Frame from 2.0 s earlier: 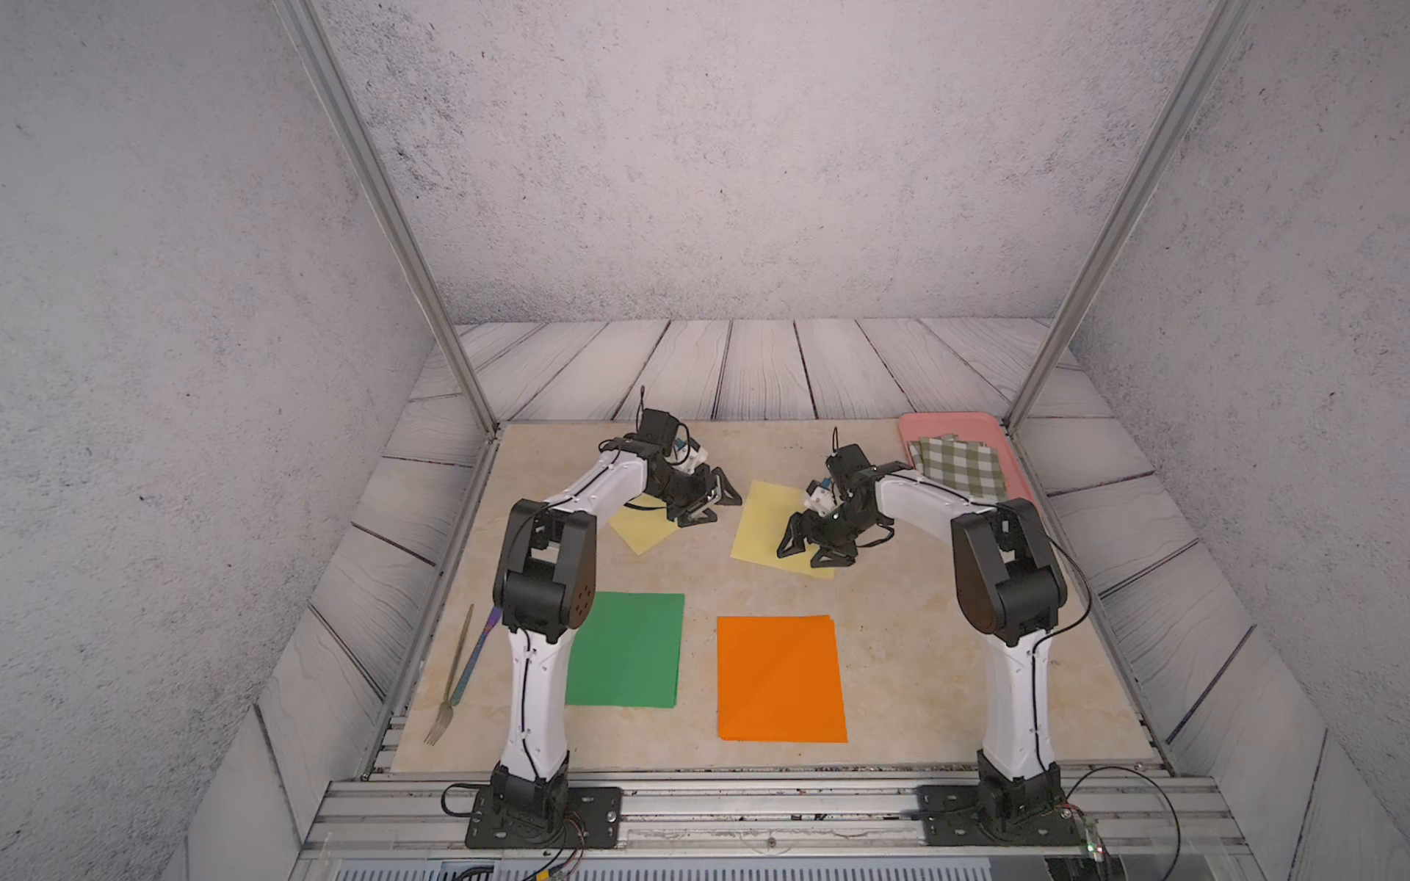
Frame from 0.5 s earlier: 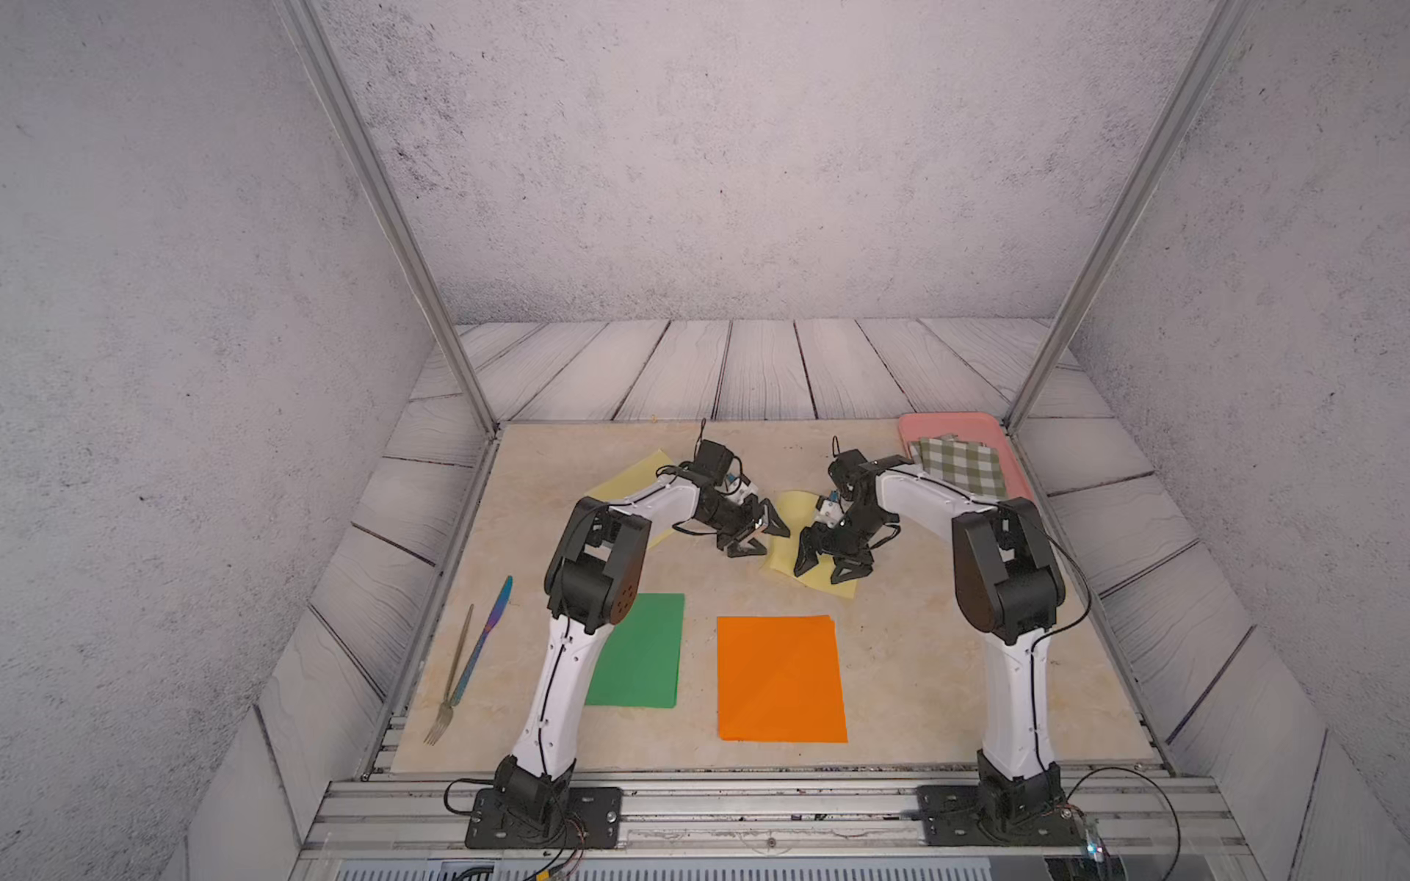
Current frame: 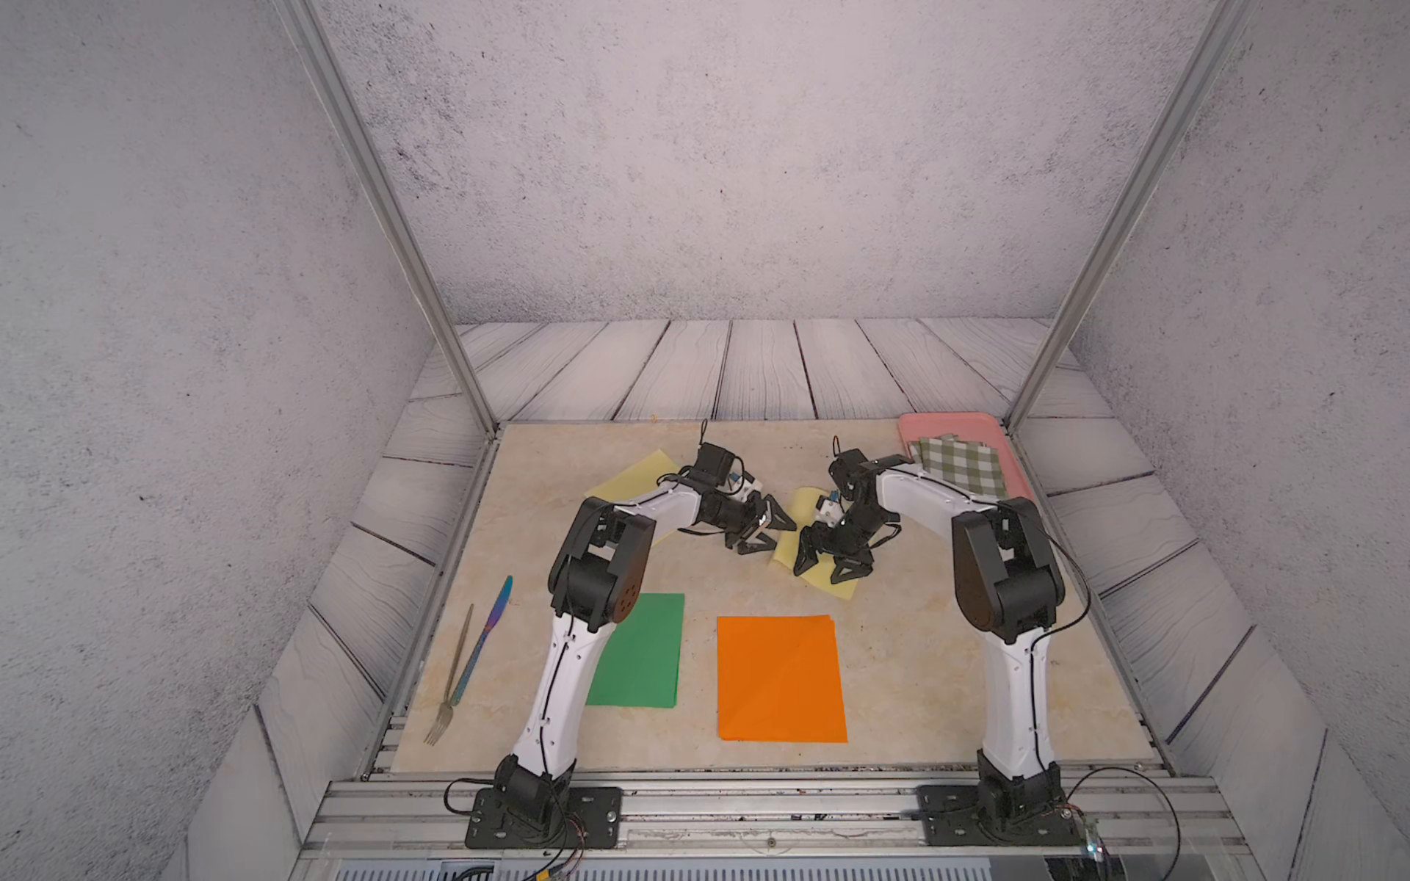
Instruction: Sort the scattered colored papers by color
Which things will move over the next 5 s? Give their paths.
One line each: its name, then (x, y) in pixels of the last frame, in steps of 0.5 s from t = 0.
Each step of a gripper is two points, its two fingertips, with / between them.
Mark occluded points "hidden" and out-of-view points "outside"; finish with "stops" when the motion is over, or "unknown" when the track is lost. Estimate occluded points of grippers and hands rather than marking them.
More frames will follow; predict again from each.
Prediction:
yellow paper sheet: (824, 542) (826, 539) (824, 535) (827, 525) (830, 520) (825, 520) (814, 517) (814, 498) (817, 482) (811, 484) (804, 492)
robot's left gripper: (778, 546)/(797, 528) (790, 550)/(798, 543) (791, 544)/(797, 537) (794, 539)/(799, 530) (797, 531)/(802, 522) (794, 535)/(798, 525) (782, 546)/(792, 527) (739, 504)/(758, 484) (779, 521)/(796, 496) (789, 502)/(801, 472) (790, 500)/(800, 469)
robot's right gripper: (795, 573)/(830, 582) (795, 573)/(830, 582) (811, 534)/(847, 550) (842, 529)/(874, 555) (845, 536)/(869, 566) (838, 526)/(846, 545) (844, 537)/(844, 537) (847, 492)/(848, 492) (848, 468)/(848, 469) (841, 467)/(841, 468) (821, 461)/(821, 462)

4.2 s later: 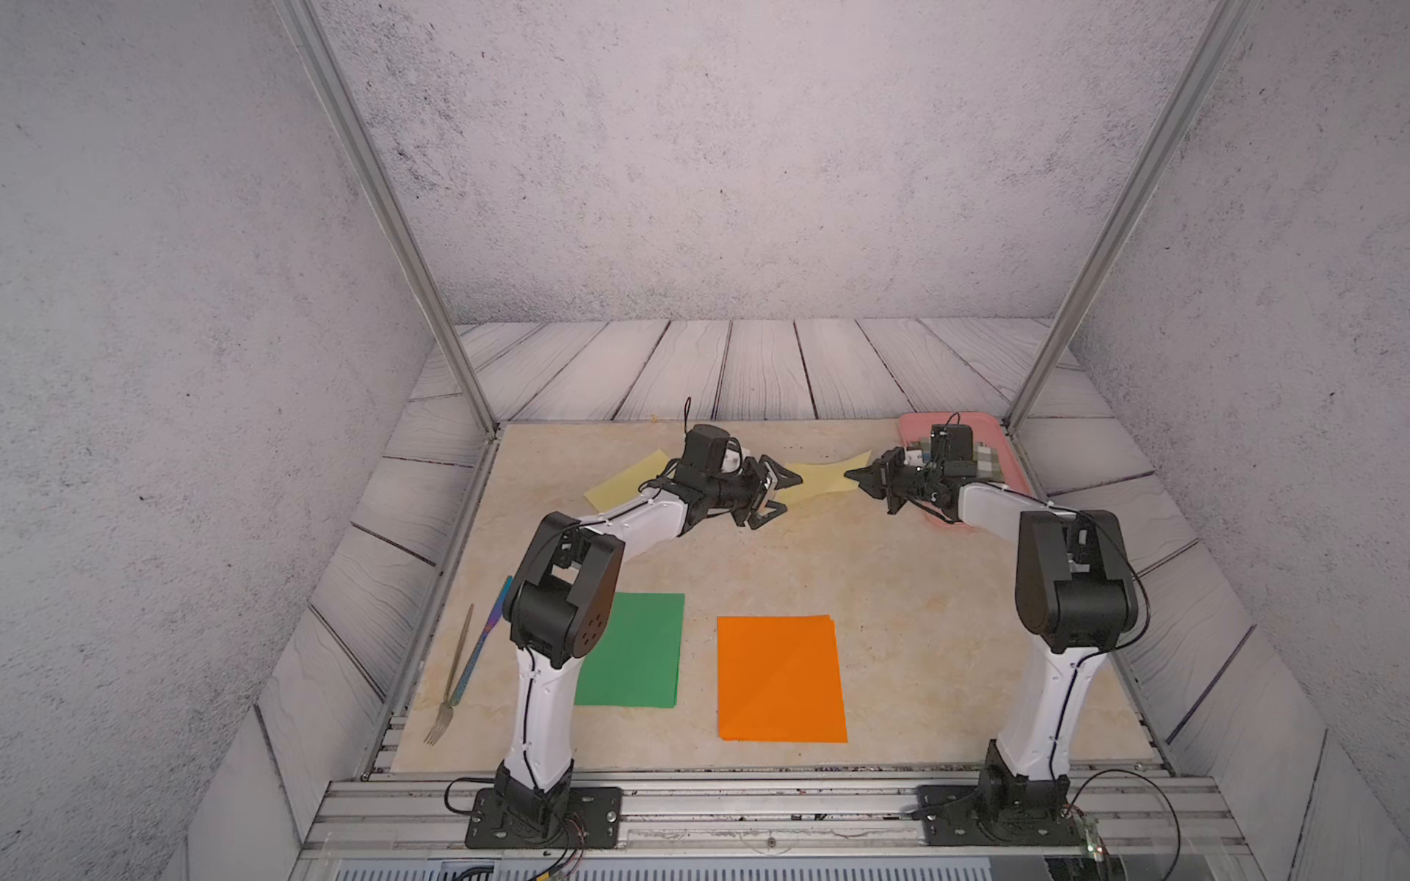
yellow paper sheet: (815, 480) (808, 488) (801, 496) (794, 503) (791, 505) (803, 494) (861, 506) (919, 518) (916, 570) (914, 623) (917, 655)
robot's left gripper: (786, 507)/(801, 479) (789, 504)/(800, 474) (789, 499)/(798, 467) (779, 494)/(785, 473) (777, 495)/(781, 484) (779, 488)/(779, 488) (785, 484)/(786, 483) (893, 523)/(894, 523) (877, 645)/(877, 645) (892, 635)/(892, 635) (880, 655)/(881, 654)
robot's right gripper: (846, 474)/(846, 475) (835, 462)/(835, 463) (812, 473)/(812, 474) (814, 497)/(814, 498) (803, 496)/(803, 496) (801, 487)/(812, 510) (843, 418)/(872, 437) (902, 410)/(940, 427) (908, 442)/(948, 458) (906, 443)/(945, 459) (899, 452)/(937, 468)

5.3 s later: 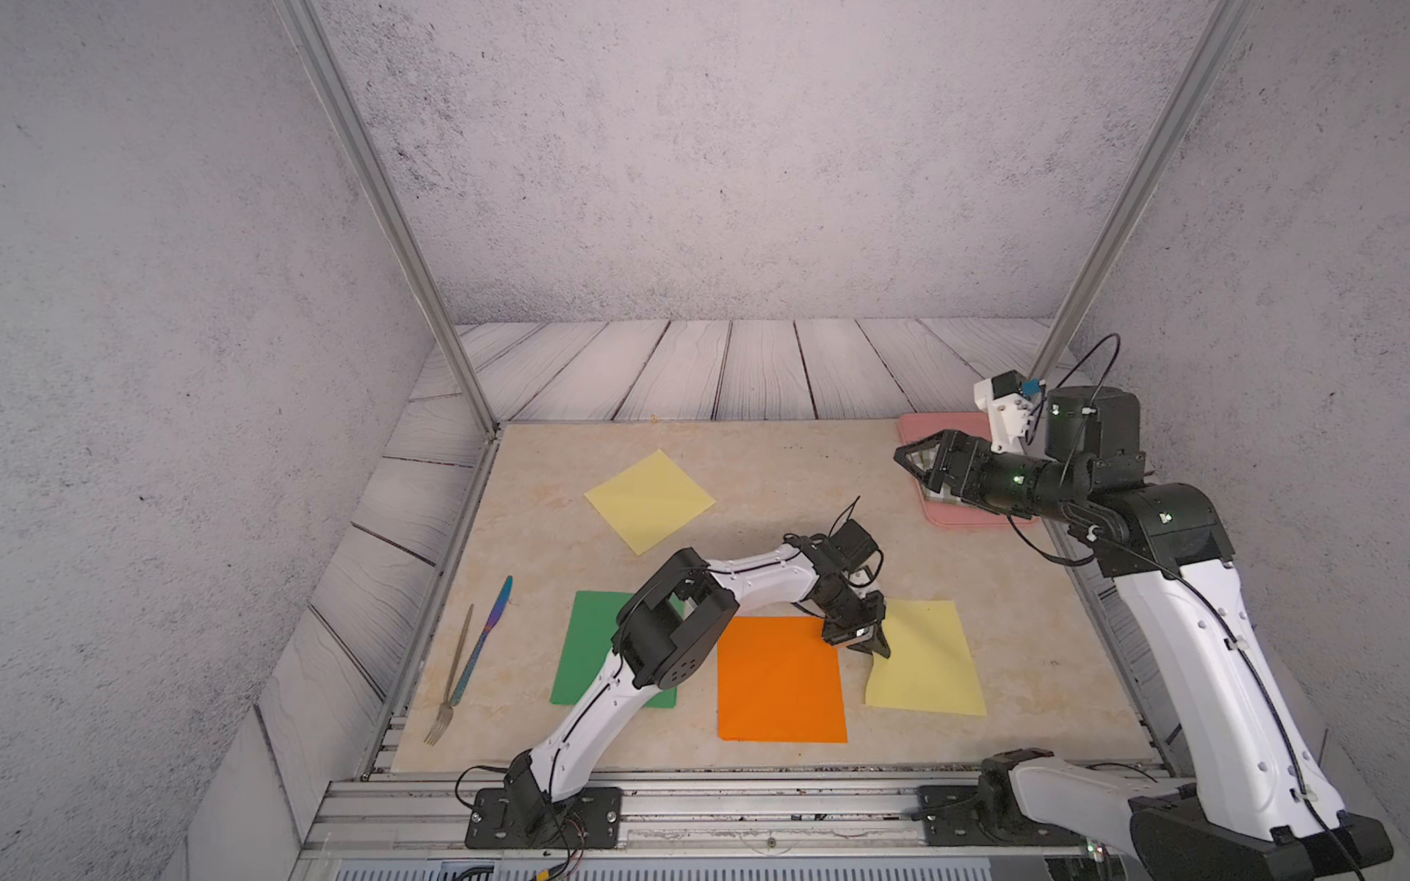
yellow paper sheet: (650, 500) (650, 500) (650, 500) (650, 500) (650, 500) (650, 500) (650, 500) (650, 500) (650, 500) (659, 507) (689, 517)
robot's left gripper: (888, 655)/(890, 655) (882, 655)/(897, 650) (857, 652)/(879, 648) (860, 650)/(884, 648) (875, 651)/(918, 648) (858, 645)/(903, 643) (712, 510)/(759, 493) (659, 514)/(699, 498) (647, 504)/(683, 486) (652, 510)/(687, 491) (713, 536)/(751, 521)
robot's right gripper: (898, 453)/(936, 469) (897, 455)/(936, 472) (895, 459)/(933, 476) (892, 460)/(929, 477) (889, 464)/(926, 480) (888, 465)/(925, 482) (865, 440)/(898, 460) (820, 478)/(850, 496) (817, 500)/(849, 515) stops

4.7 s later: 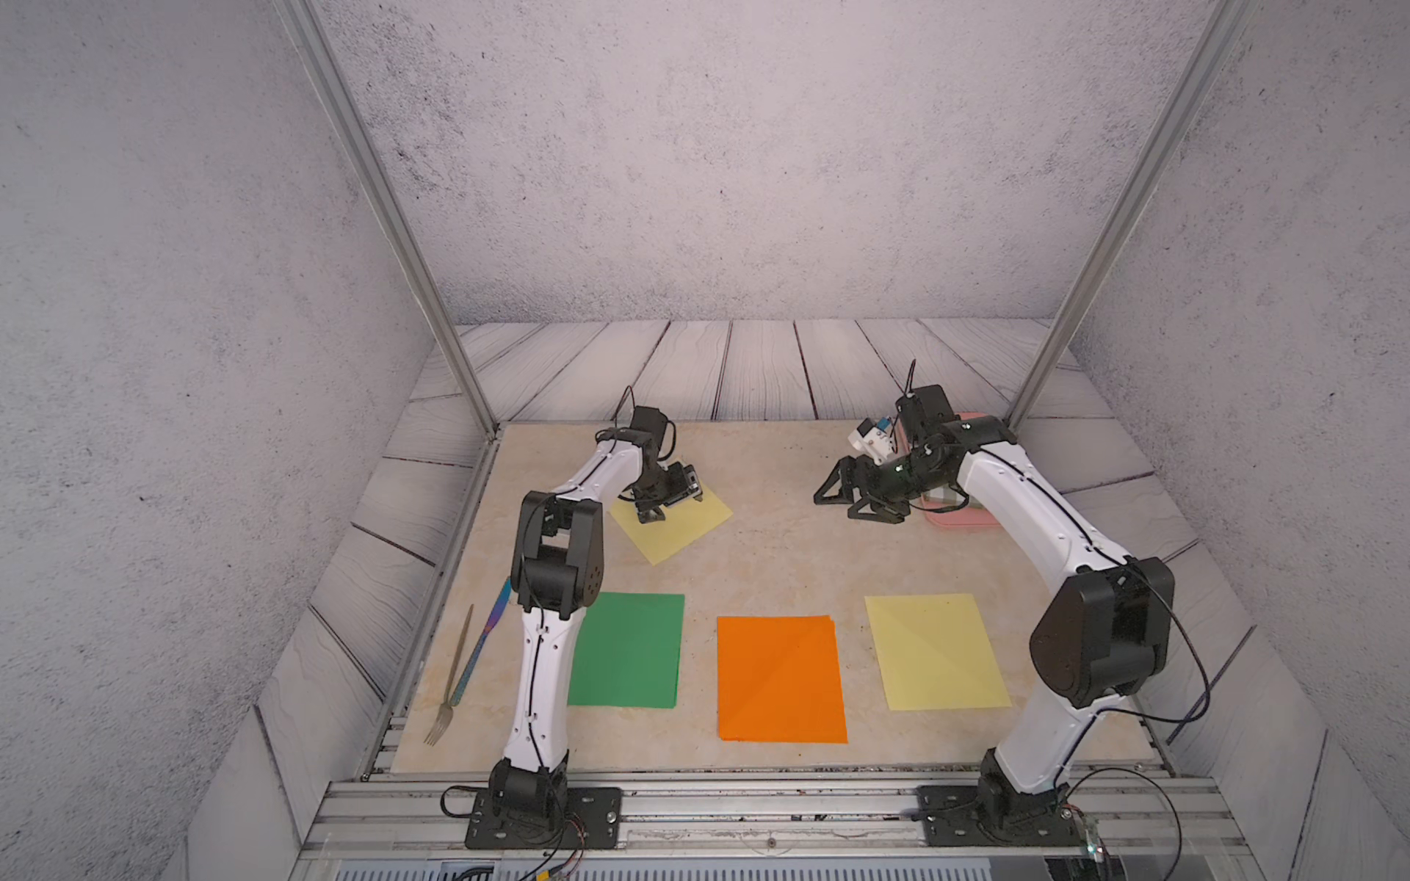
yellow paper sheet: (665, 511) (704, 521) (742, 531) (759, 535) (761, 535) (762, 533) (760, 529) (758, 529) (747, 515) stops
robot's left gripper: (667, 518)/(703, 500) (736, 544)/(774, 530) (750, 539)/(788, 529) (704, 521)/(741, 504) (709, 538)/(745, 521) (714, 539)/(750, 521) (718, 538)/(753, 520) (701, 535)/(734, 510) (702, 543)/(733, 515) (705, 541)/(734, 512) (712, 529)/(732, 506)
robot's right gripper: (815, 499)/(848, 514) (811, 496)/(843, 512) (815, 507)/(845, 526) (812, 533)/(838, 550) (807, 543)/(834, 560) (780, 535)/(806, 552) (779, 537)/(795, 548) (781, 536)/(790, 542) (768, 521)/(773, 530) (762, 506)/(766, 516) (765, 521)/(769, 530)

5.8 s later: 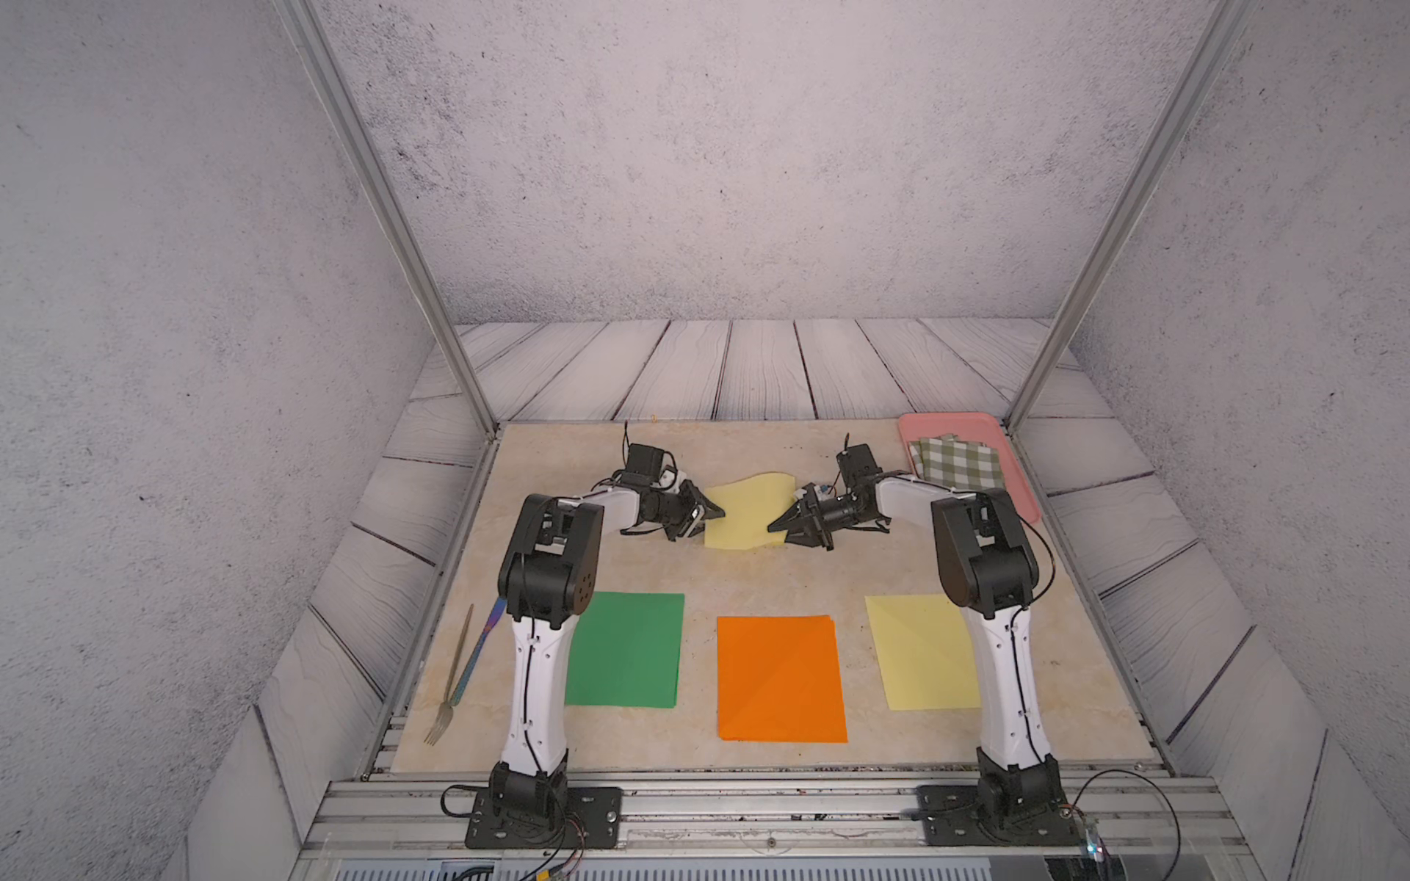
yellow paper sheet: (749, 511) (751, 518) (754, 487) (775, 462) (894, 525) (958, 594) (945, 650) stops
robot's left gripper: (718, 521)/(724, 513) (722, 516)/(722, 516) (720, 481)/(720, 481) (774, 451)/(775, 451) (902, 519)/(903, 519) (929, 563)/(929, 563) (921, 629)/(921, 629) (915, 634)/(916, 634) (896, 653)/(912, 641) (896, 646)/(914, 634) (860, 633)/(883, 622)
robot's right gripper: (768, 528)/(772, 538) (764, 517)/(778, 548) (789, 471)/(822, 495) (857, 467)/(909, 483) (928, 469)/(984, 481) (960, 473)/(1023, 486) (949, 487)/(1012, 501) (943, 495)/(1004, 509) (942, 499)/(1004, 513) (938, 505)/(1000, 518) (933, 512)/(993, 524)

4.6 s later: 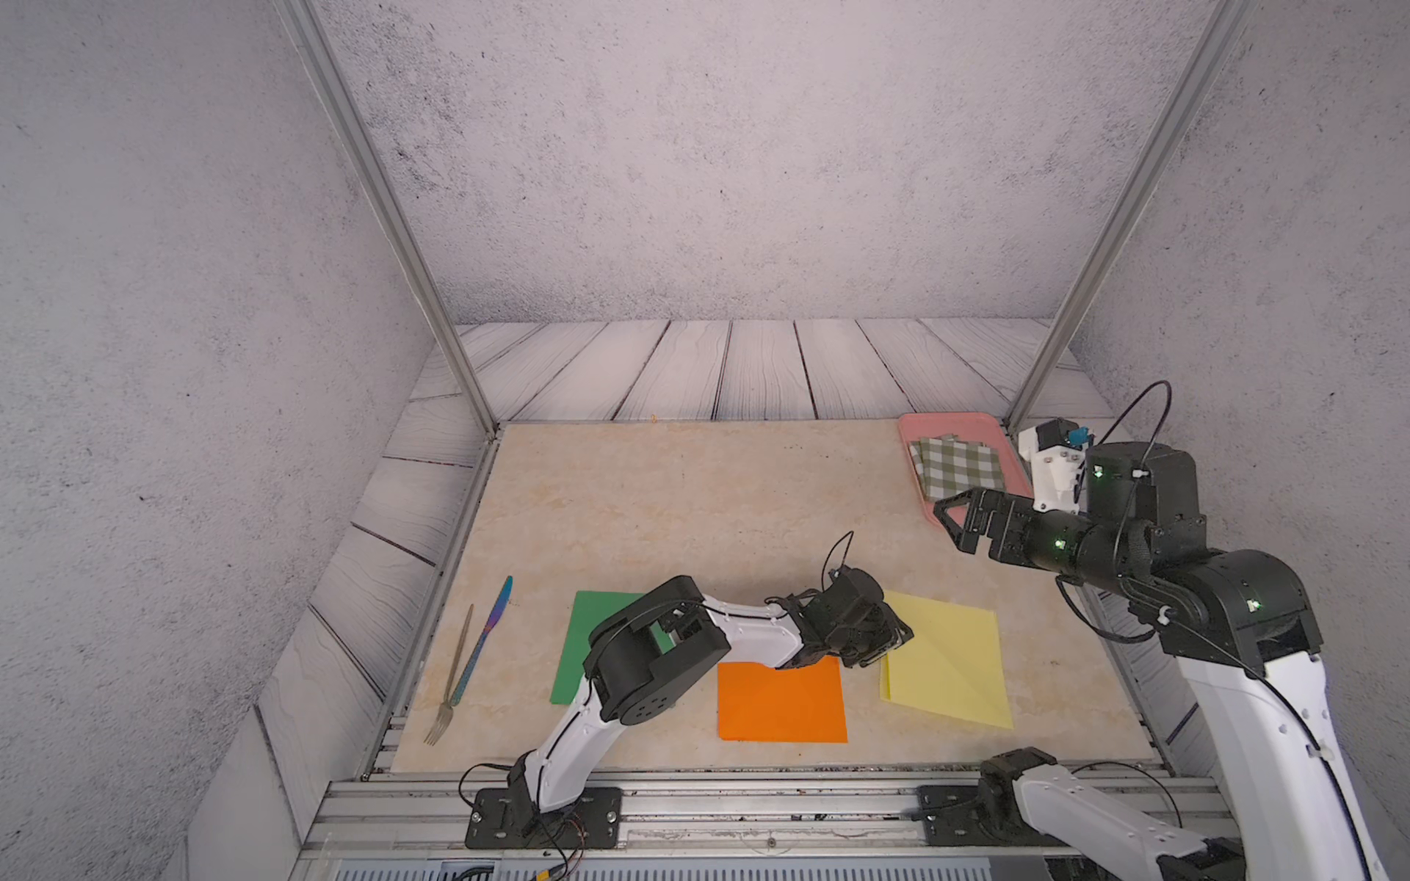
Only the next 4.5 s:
robot's left gripper: (893, 644)/(911, 633) (851, 623)/(878, 613) (719, 535)/(775, 525) (524, 559)/(584, 543) (480, 575)/(538, 555) (476, 564)/(529, 540) (516, 547)/(568, 534) (528, 545)/(581, 538) stops
robot's right gripper: (938, 506)/(999, 519) (929, 515)/(990, 528) (921, 514)/(981, 526) (935, 548)/(1000, 555) (936, 561)/(996, 569) (921, 548)/(975, 552) (921, 533)/(975, 537) stops

